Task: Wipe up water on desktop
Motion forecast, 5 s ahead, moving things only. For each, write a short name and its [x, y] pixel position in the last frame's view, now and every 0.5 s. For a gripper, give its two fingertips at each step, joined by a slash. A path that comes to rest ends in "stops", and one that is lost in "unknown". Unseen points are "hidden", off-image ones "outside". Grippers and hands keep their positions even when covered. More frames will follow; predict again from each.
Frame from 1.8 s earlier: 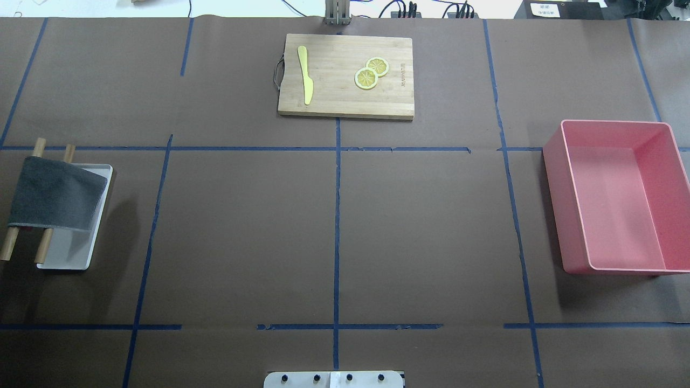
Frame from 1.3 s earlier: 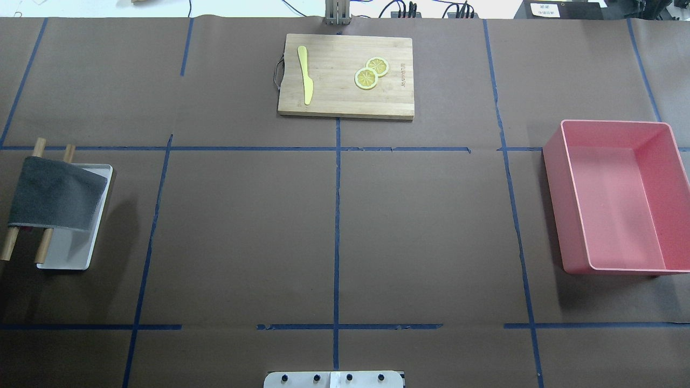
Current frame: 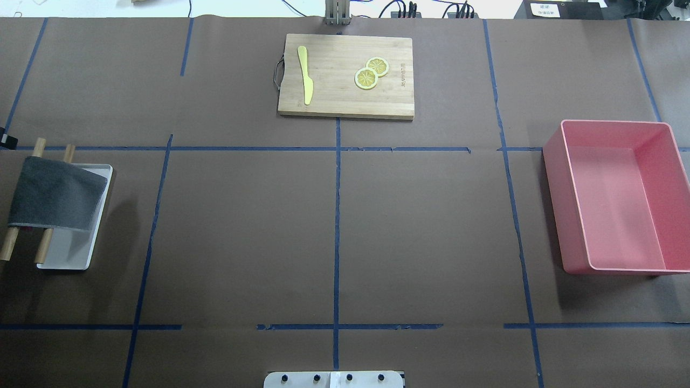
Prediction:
gray and pink cloth: [56, 194] [56, 194] [56, 194] [56, 194] [55, 193] [53, 189] [80, 172] [135, 149] [212, 137] [264, 125] [310, 121]
robot's left gripper: outside/[14, 144] outside/[36, 162] [3, 167]/[36, 169] [20, 170]/[31, 171] [27, 170]/[28, 170] [31, 164]/[32, 164] [54, 145]/[56, 145] [110, 121]/[112, 120] [190, 109]/[190, 107] [229, 95]/[229, 93] [282, 95]/[282, 94]
robot's right gripper: outside outside outside outside outside outside outside [617, 160]/[638, 135] [536, 157]/[550, 125] [446, 166]/[457, 128] [387, 181]/[400, 140]

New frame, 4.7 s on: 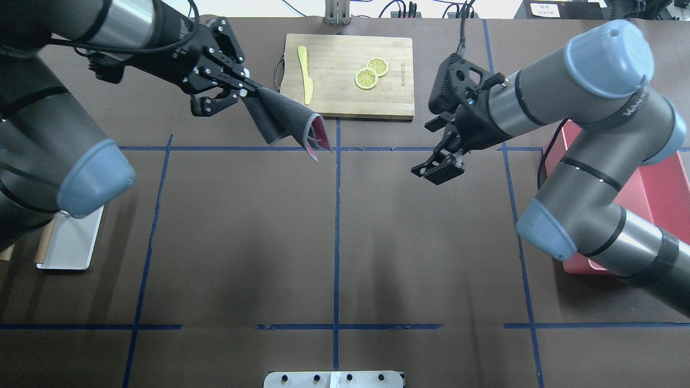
gray and pink cloth: [288, 120] [330, 123] [349, 139] [353, 145] [353, 146] [352, 147] [363, 157] [391, 163] [412, 162] [425, 163] [434, 167]
robot's left gripper: [255, 93]/[255, 92] [297, 98]/[297, 96] [319, 119]/[319, 117] [326, 126]/[326, 124] [327, 126]/[327, 125] [327, 128]/[328, 123] [313, 150]/[324, 107] [263, 176]/[288, 130] [187, 192]/[226, 169] [71, 177]/[119, 181] outside
robot's right gripper: [414, 173]/[426, 133] [371, 188]/[385, 145] [364, 191]/[378, 148] [363, 189]/[376, 151] [365, 172]/[367, 168] [366, 171]/[366, 169] [372, 173]/[372, 171] [406, 169]/[406, 168] [431, 174]/[432, 173] [442, 181]/[444, 180] [443, 182]/[444, 182]

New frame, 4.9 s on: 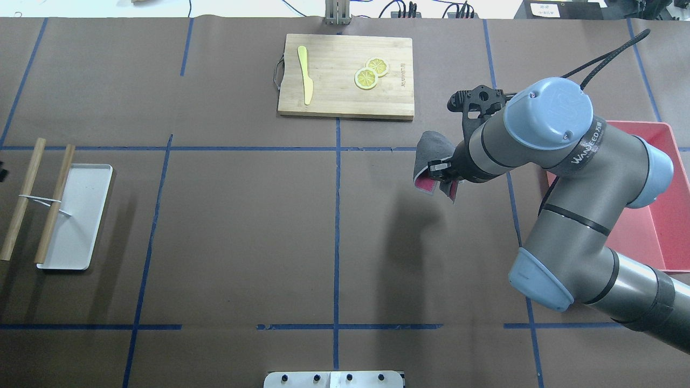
gray and pink cloth: [434, 165] [434, 176] [440, 203] [466, 220] [452, 230] [369, 232] [355, 236] [406, 236] [461, 236] [423, 230] [376, 224]
robot's left gripper: outside/[4, 176] outside outside stops
robot's right gripper: [443, 182]/[445, 182] [441, 196]/[442, 196] [453, 220]/[454, 220] [494, 231]/[496, 231] [461, 233]/[462, 233] [375, 234]/[376, 234] [350, 241]/[351, 241] [419, 245]/[421, 245] [488, 250]/[490, 250] [444, 238]/[445, 238] [373, 227]/[374, 227]

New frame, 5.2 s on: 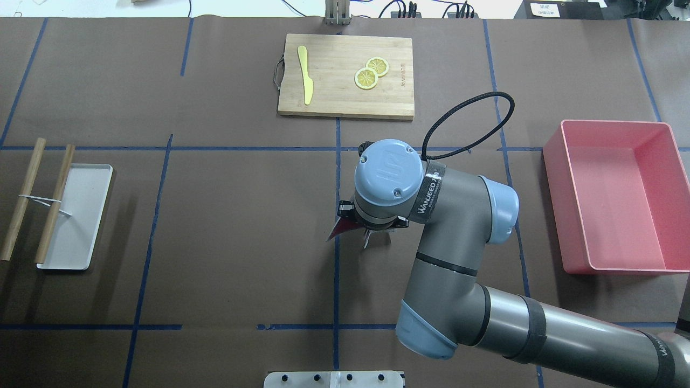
gray and pink cloth: [361, 222] [419, 192] [553, 162] [660, 177] [669, 176] [653, 187] [633, 200] [613, 213] stops
robot's right gripper: [368, 226]/[370, 226] [420, 204]/[421, 204] [563, 179]/[565, 178] [685, 192]/[687, 192] outside [683, 189]/outside [679, 183]/outside outside outside outside outside

